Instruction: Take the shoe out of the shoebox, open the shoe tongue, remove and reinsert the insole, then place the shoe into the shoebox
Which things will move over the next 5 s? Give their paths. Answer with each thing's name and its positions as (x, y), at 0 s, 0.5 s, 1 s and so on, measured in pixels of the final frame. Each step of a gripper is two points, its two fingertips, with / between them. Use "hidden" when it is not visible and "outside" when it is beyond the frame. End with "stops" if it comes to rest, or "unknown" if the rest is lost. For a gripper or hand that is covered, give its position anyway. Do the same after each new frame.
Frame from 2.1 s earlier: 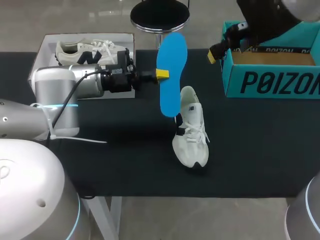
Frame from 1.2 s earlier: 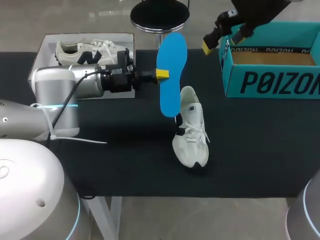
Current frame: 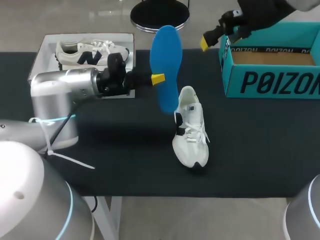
black and blue insole: (166, 67) (170, 73) (163, 83) (161, 94) (159, 95) (160, 94) (159, 94) (162, 95) (166, 97) stops
robot's left gripper: (164, 76)/(164, 77) (167, 80)/(167, 82) (160, 82)/(160, 84) (160, 85)/(159, 87) (159, 86)/(159, 87) (160, 88)/(159, 88) (157, 87)/(157, 87) (163, 87)/(163, 88) stops
robot's right gripper: (203, 48)/(228, 42) (205, 55)/(228, 50) (210, 57)/(232, 53) (207, 58)/(227, 57) (209, 64)/(224, 69) (208, 70)/(219, 76) (208, 68)/(219, 75) (205, 72)/(215, 79) (193, 79)/(202, 86) (183, 78)/(192, 85) (172, 78)/(181, 86)

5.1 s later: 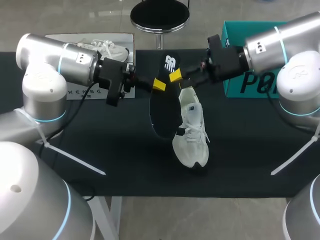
black and blue insole: (166, 97) (166, 97) (166, 96) (167, 95) (170, 94) (179, 89) (184, 79) (188, 69) (191, 57) (194, 51) (191, 61)
robot's left gripper: (164, 88)/(164, 89) (164, 88)/(164, 89) (164, 88)/(164, 89) (164, 88)/(164, 89) (164, 91)/(158, 97) (141, 93)/(126, 106) (122, 94)/(107, 115) (117, 92)/(104, 114) stops
robot's right gripper: (170, 79)/(179, 86) (163, 85)/(172, 92) (166, 87)/(170, 90) (168, 87)/(169, 87) (171, 86)/(171, 87) (182, 81)/(183, 82) (186, 73)/(186, 73) (190, 61)/(190, 61) (192, 52)/(192, 53) (194, 43)/(195, 44) (186, 57)/(186, 57)

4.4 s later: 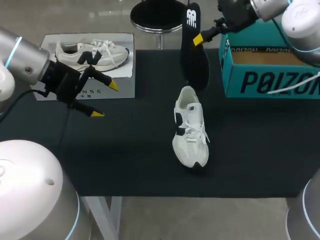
black and blue insole: (194, 49) (192, 59) (190, 69) (187, 79) (190, 78) (191, 79) (189, 87) (187, 97) (187, 107) (188, 109) (188, 109)
robot's right gripper: (194, 43)/(195, 43) (187, 53)/(188, 53) (184, 68)/(185, 68) (187, 74)/(188, 74) (190, 67)/(190, 67) (193, 74)/(193, 74) (189, 80)/(189, 80) (187, 92)/(187, 93) (188, 106)/(188, 106) (183, 96)/(191, 98) (181, 93)/(188, 95)

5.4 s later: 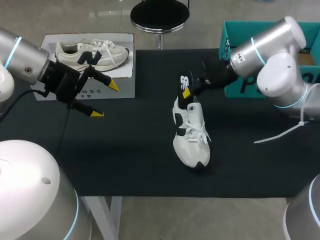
black and blue insole: (188, 109) (188, 113) (188, 117) (190, 116) (192, 118) (192, 120) (192, 123) (193, 125) (193, 127) stops
robot's right gripper: (184, 96)/(185, 96) (182, 102)/(183, 103) (180, 107)/(181, 107) (179, 91)/(189, 92) (180, 90)/(187, 91) (182, 95)/(183, 95) (182, 104)/(182, 105) (183, 104)/(186, 104) (179, 94)/(189, 95) (181, 92)/(194, 93) (186, 90)/(189, 90)

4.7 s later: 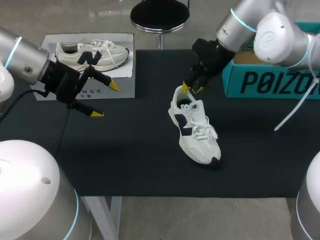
robot's right gripper: (184, 92)/(193, 92) (186, 91)/(186, 91) (182, 102)/(182, 102) (183, 103)/(184, 103) (182, 111)/(182, 111) (180, 118)/(180, 118) (185, 106)/(185, 106) (186, 113)/(186, 113) (187, 111)/(187, 111) (192, 113)/(193, 113) (184, 118)/(199, 112)

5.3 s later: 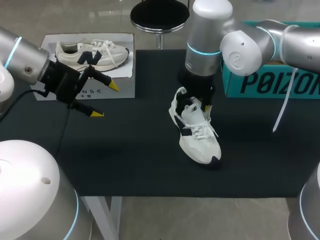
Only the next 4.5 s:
robot's right gripper: (182, 119)/(202, 111) (183, 116)/(203, 108) (186, 113)/(206, 105) (185, 110)/(205, 102) (187, 96)/(207, 86) (196, 103)/(204, 100) (203, 116)/(203, 116) (193, 107)/(193, 107) (193, 103)/(193, 103) (189, 94)/(189, 94)

